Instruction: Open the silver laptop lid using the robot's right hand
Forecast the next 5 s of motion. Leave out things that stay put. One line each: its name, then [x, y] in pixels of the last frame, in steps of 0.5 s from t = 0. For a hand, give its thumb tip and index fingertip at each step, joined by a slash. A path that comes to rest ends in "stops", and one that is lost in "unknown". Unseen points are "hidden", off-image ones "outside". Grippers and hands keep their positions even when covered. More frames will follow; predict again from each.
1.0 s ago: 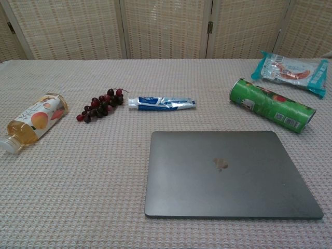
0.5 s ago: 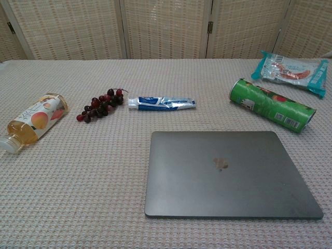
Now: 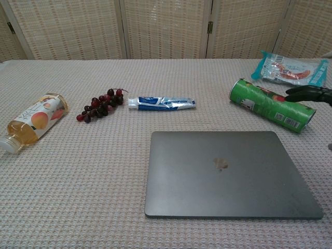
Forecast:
silver laptop: [226, 174] [226, 174] [226, 174] [225, 172] [223, 165] [218, 150] [214, 142] [210, 141] [208, 139] stops
blue and silver toothpaste tube: [162, 103] [162, 103] [162, 103] [162, 103] [162, 103] [162, 103] [162, 101] [163, 98] [164, 96] stops
left robot hand: outside outside outside outside outside outside [8, 181]/[41, 137] [75, 173]/[113, 142] [119, 176]/[154, 149] [138, 170]/[169, 150] [140, 172]/[171, 155]
right robot hand: [329, 147]/[285, 99] [257, 203]/[210, 153] [233, 224]/[185, 177] [228, 220]/[182, 174] [223, 207]/[181, 166] [219, 177]/[181, 145] [211, 143]/[174, 114] [206, 129]/[171, 99] [204, 128]/[168, 99] [203, 130]/[167, 101] [205, 133]/[170, 105]

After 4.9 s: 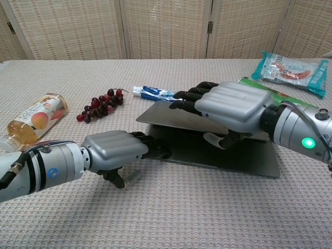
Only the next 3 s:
silver laptop: [208, 138] [209, 137] [212, 125] [219, 108] [221, 102] stops
left robot hand: [140, 172]/[171, 155] [140, 173]/[171, 156] [140, 174]/[171, 157] [139, 174]/[171, 157] [139, 175]/[171, 158] [140, 175]/[172, 158] [137, 166]/[168, 147]
right robot hand: [204, 135]/[169, 107] [207, 125]/[175, 96] [218, 96]/[191, 66] [231, 62]/[210, 32] [239, 46]/[221, 18] [249, 37]/[235, 10] [252, 26]/[244, 2]

